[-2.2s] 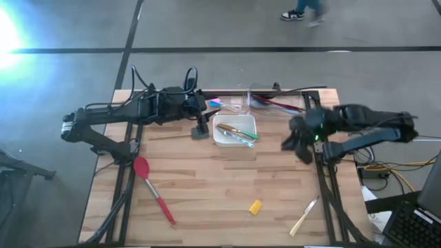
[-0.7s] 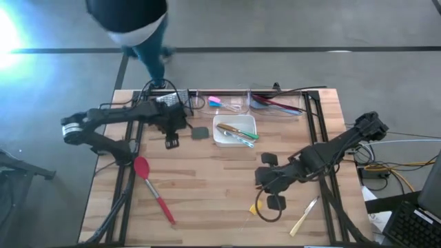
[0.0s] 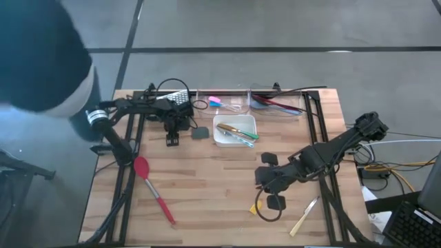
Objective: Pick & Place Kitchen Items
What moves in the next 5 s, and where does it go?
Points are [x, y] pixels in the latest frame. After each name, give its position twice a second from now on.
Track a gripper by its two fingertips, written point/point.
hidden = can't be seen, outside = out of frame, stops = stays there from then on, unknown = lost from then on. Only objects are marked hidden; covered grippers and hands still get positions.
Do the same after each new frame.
gray spatula with wooden handle: [182, 135] [180, 135] [178, 135] [178, 130] [185, 121] [199, 110] [206, 115] [231, 113] [240, 111] stops
robot's left gripper: [174, 133]/[174, 139] [173, 136]/[173, 138] [169, 134]/[169, 136] [164, 133]/[164, 135] [177, 125]/[177, 127] [199, 116]/[199, 118] [217, 124]/[216, 127] [238, 122]/[237, 124] [247, 123]/[247, 125] stops
robot's right gripper: [257, 188]/[257, 185] [257, 188]/[257, 185] [258, 188]/[257, 185] [258, 188]/[257, 185] [254, 177]/[254, 174] [252, 151]/[253, 148] [245, 135]/[247, 130] [243, 134]/[247, 125] [244, 131]/[247, 123] [244, 133]/[247, 128] [245, 134]/[245, 132]

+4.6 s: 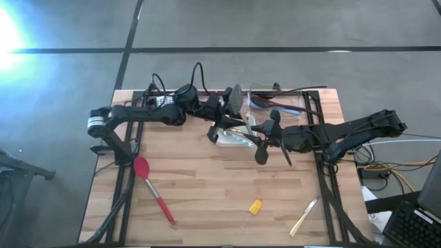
gray spatula with wooden handle: [241, 110] [242, 110] [249, 92] [240, 75] [226, 85] [227, 95] [228, 100] [229, 104] stops
robot's left gripper: [248, 120]/[246, 123] [248, 121]/[247, 124] [238, 116]/[236, 127] [194, 87]/[197, 99] [182, 86]/[185, 99] [183, 87]/[185, 100] [183, 87]/[186, 100] [183, 88]/[185, 101] [183, 88]/[185, 101] [179, 105]/[181, 116] [175, 151]/[171, 162]
robot's right gripper: [244, 134]/[247, 128] [245, 134]/[245, 132] [257, 126]/[258, 124] [255, 101]/[256, 100] [257, 104]/[257, 103] [254, 112]/[255, 111] [253, 113]/[253, 112] [252, 114]/[253, 113] [249, 111]/[251, 109] [245, 103]/[247, 99] [261, 98]/[262, 95]

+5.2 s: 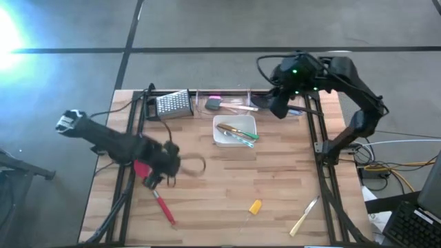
red serving spoon: [152, 188] [152, 188] [153, 188] [156, 187] [168, 181] [179, 176] [194, 160] [210, 145] [224, 138] [229, 138] [229, 138]
robot's left gripper: [171, 167]/[165, 177] [165, 192]/[157, 200] [163, 194]/[155, 202] [166, 192]/[159, 200] [166, 192]/[164, 194] [187, 182]/[185, 184] [208, 169]/[207, 172] [225, 145]/[224, 148] [244, 136]/[243, 140] stops
robot's right gripper: [267, 98]/[268, 94] [265, 100]/[266, 97] [265, 108]/[267, 105] [265, 106]/[266, 104] [264, 103]/[265, 101] [264, 101]/[265, 99] [275, 104]/[276, 102] [277, 131]/[277, 129] [264, 141]/[265, 139] [260, 136]/[261, 129] [248, 138]/[250, 128]

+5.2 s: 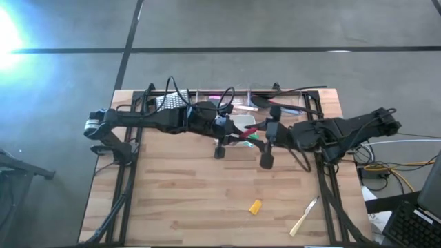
red serving spoon: [229, 138] [253, 121] [278, 105] [291, 99] [291, 99] [288, 99] [286, 98] [280, 96] [275, 96] [274, 99] [277, 103]
robot's left gripper: [246, 135]/[245, 139] [241, 131]/[240, 137] [205, 101]/[208, 114] [203, 99]/[207, 111] [205, 96]/[209, 109] [206, 92]/[210, 106] stops
robot's right gripper: [243, 137]/[245, 129] [252, 128]/[252, 125] [291, 100]/[293, 99] [311, 96]/[313, 95] [310, 101]/[312, 101] [304, 98]/[306, 98] [299, 98]/[300, 97] [294, 92]/[295, 91] [292, 92]/[293, 91] [293, 101]/[296, 99] [295, 101]/[300, 99]

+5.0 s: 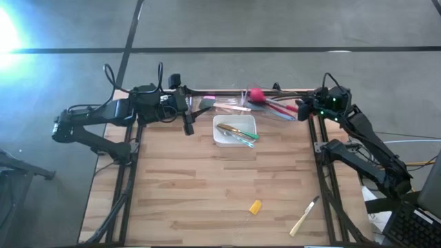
robot's left gripper: [207, 93]/[211, 107] [207, 93]/[211, 107] [208, 94]/[211, 108] [212, 96]/[214, 110] [212, 96]/[214, 109] [211, 97]/[214, 110] [209, 103]/[211, 117] [212, 131]/[211, 143] stops
robot's right gripper: [295, 101]/[300, 99] [285, 120]/[287, 118] [280, 129]/[280, 129] [281, 128]/[281, 128] [284, 123]/[284, 123] [284, 114]/[284, 114] [284, 113]/[284, 113] [279, 131]/[279, 131] [287, 190]/[287, 190] [304, 220]/[304, 220] [303, 222]/[303, 221]

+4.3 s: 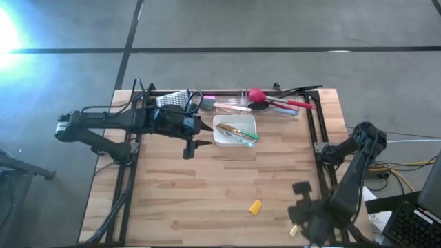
knife with cream handle: [303, 217] [303, 217] [303, 217] [303, 217] [303, 217] [303, 216] [296, 206] [282, 194] [271, 169] [255, 138] [240, 125]
robot's right gripper: [297, 211]/[297, 211] [303, 221]/[303, 221] [302, 229]/[300, 223] [299, 238]/[295, 229] [296, 238]/[293, 231] [292, 232]/[291, 229] [285, 221]/[284, 219] [263, 203]/[262, 201] [256, 166]/[256, 163] [252, 129]/[252, 127] [236, 120]/[237, 118]

